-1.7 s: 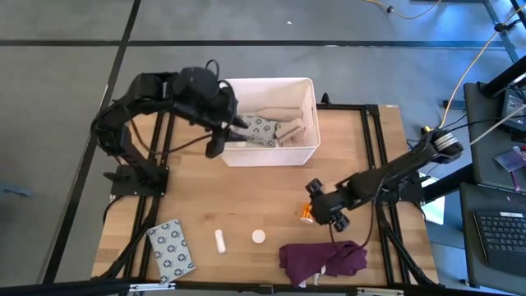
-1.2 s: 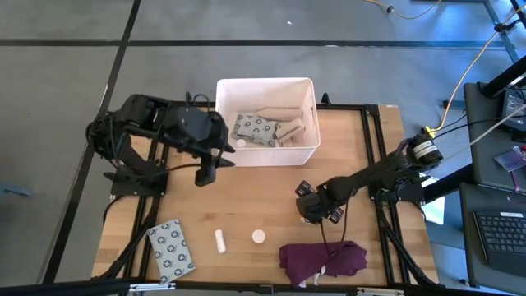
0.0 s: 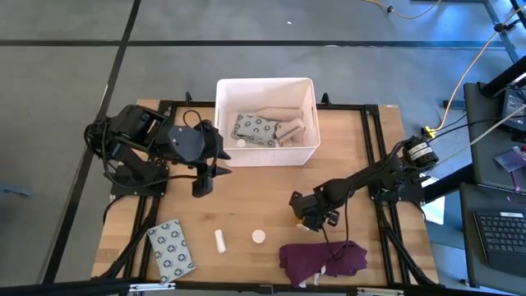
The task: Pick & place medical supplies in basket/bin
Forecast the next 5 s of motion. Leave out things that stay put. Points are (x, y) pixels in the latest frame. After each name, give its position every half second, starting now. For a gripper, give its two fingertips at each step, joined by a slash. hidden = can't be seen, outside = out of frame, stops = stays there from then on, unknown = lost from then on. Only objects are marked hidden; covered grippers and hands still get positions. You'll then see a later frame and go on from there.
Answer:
orange pill bottle with white cap: (305, 221) (284, 206) (266, 185) (259, 176) (258, 176) (258, 175) (259, 172) (259, 168) (258, 139) (260, 123) (263, 130)
robot's left gripper: (230, 160)/(230, 172) (227, 155)/(228, 167) (239, 161)/(236, 174) (252, 165)/(246, 183) (257, 165)/(250, 183) (261, 168)/(255, 185) (261, 171)/(255, 186) (259, 160)/(255, 175) (259, 123)/(257, 136) (262, 116)/(262, 126) (263, 125)/(263, 134)
robot's right gripper: (311, 218)/(302, 213) (297, 214)/(290, 205) (264, 189)/(261, 175) (262, 187)/(259, 175) (259, 189)/(256, 177) (259, 189)/(256, 177) (260, 191)/(257, 179) (287, 180)/(284, 161) (302, 180)/(303, 162) (321, 167)/(326, 148) (326, 169)/(330, 150)

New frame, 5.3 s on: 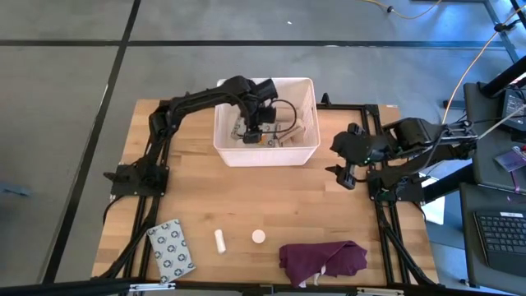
orange pill bottle with white cap: (261, 138) hidden hidden hidden (261, 154) stops
orange pill bottle with white cap: (258, 236) (258, 236) (258, 236) (258, 236) (258, 236) (258, 236) (258, 236) (258, 236) hidden hidden (256, 220)
robot's left gripper: (262, 132)/(260, 141) (262, 145)/(259, 153) (264, 151)/(260, 159) (260, 149)/(256, 159) (254, 109)/(252, 123) (245, 134)/(240, 151) (235, 153)/(230, 170) (231, 155)/(227, 172) stops
robot's right gripper: (326, 169)/(331, 150) (327, 171)/(332, 152) (328, 169)/(333, 150) (328, 169)/(333, 150) (320, 164)/(326, 145) (290, 178)/(292, 157) (267, 223)/(263, 203) (262, 249)/(255, 230) (260, 247)/(255, 230) (259, 242)/(255, 229) (257, 235)/(255, 223)

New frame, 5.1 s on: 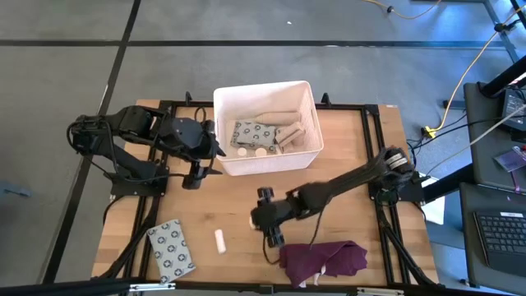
orange pill bottle with white cap: (256, 220) (257, 157) (257, 131) (253, 140) (250, 149) (256, 154) (258, 156) (252, 156) (244, 157) (242, 160) (240, 162)
robot's left gripper: (225, 157)/(222, 173) (215, 158)/(213, 174) (214, 157)/(214, 172) (214, 152)/(216, 166) (214, 149)/(217, 164) stops
robot's right gripper: (256, 230)/(254, 217) (257, 159)/(261, 144) (258, 136)/(257, 123) (254, 143)/(251, 131) (252, 155)/(248, 145) (259, 159)/(253, 149) (262, 161)/(256, 151) (255, 162)/(249, 152) (245, 162)/(238, 152) (244, 167)/(238, 158) (243, 167)/(237, 158)

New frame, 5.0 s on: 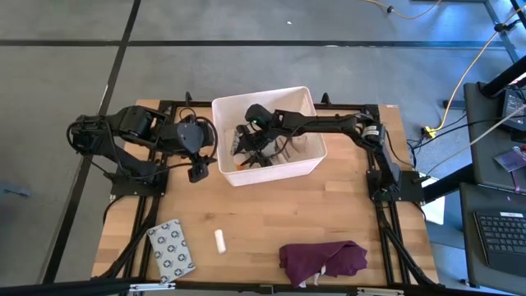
white gauze roll: (220, 241) (220, 241) (220, 241) (220, 241) (220, 241) hidden hidden hidden (236, 196) (257, 151) (280, 125)
robot's left gripper: (213, 145)/(216, 160) (213, 145)/(216, 160) (213, 146)/(216, 161) (219, 164)/(218, 177) (226, 202)/(219, 211) (220, 227)/(213, 234) (221, 240)/(214, 245) (215, 239)/(212, 241) (224, 212)/(224, 215) (259, 152)/(259, 156) (286, 119)/(287, 122)
robot's right gripper: (243, 167)/(237, 158) (250, 173)/(242, 160) (246, 157)/(238, 140) (273, 143)/(269, 121) (291, 183)/(291, 161) (302, 210)/(302, 186) (306, 218)/(306, 194) (306, 218)/(306, 194) (308, 217)/(307, 193) (299, 210)/(305, 190) (291, 214)/(296, 196)

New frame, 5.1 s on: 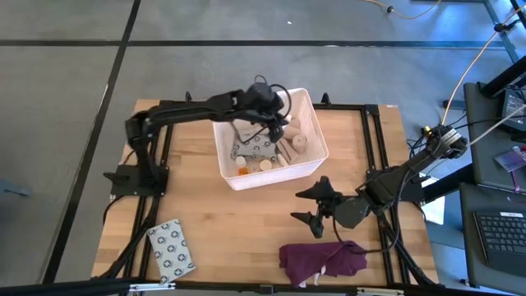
white gauze roll: (284, 122) (289, 132) stops
grey patterned gauze packet: (171, 251) (171, 251) (171, 251) (171, 251) (171, 251) (171, 251) (171, 251) (171, 251) (184, 246) (196, 241) (224, 234)
robot's left gripper: (286, 120)/(287, 122) (291, 128)/(292, 130) (290, 127)/(293, 132) (293, 122)/(296, 131) (276, 145)/(275, 147) (206, 229)/(206, 229) (166, 252)/(166, 252) (164, 259)/(164, 259) (161, 257)/(161, 257) (182, 246)/(182, 247) (216, 240)/(216, 240)
robot's right gripper: (290, 214)/(296, 196) (290, 210)/(296, 192) (290, 211)/(296, 193) (289, 212)/(295, 194) (288, 213)/(294, 194) (274, 223)/(279, 203) (264, 220)/(270, 201) (265, 220)/(270, 201) (265, 221)/(271, 204) (261, 221)/(268, 207) (260, 227)/(268, 214)

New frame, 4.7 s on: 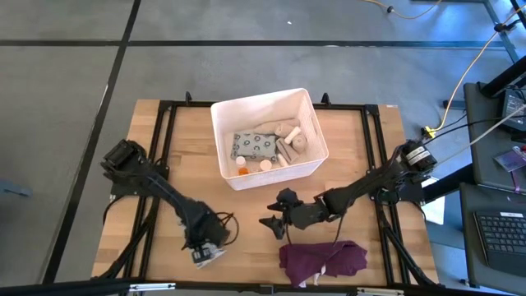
grey patterned gauze packet: (201, 239) (239, 230) (242, 229) (242, 229) (245, 227) (247, 226) (246, 227) (245, 229) (244, 230) (244, 234) (244, 237)
robot's left gripper: (194, 243)/(194, 243) (230, 236)/(230, 236) (242, 231)/(242, 231) (224, 233)/(224, 233) (229, 236)/(229, 236) (232, 232)/(232, 232) (230, 233)/(230, 233) (228, 234)/(228, 234) (230, 231)/(230, 231) stops
robot's right gripper: (259, 221)/(267, 208) (263, 229)/(270, 216) (262, 226)/(270, 214) (262, 224)/(270, 214) (262, 224)/(272, 215) (252, 226)/(261, 219) (244, 234)/(251, 227) (248, 237)/(256, 228) (248, 241)/(254, 232) (254, 249)/(256, 238) (251, 252)/(252, 241)

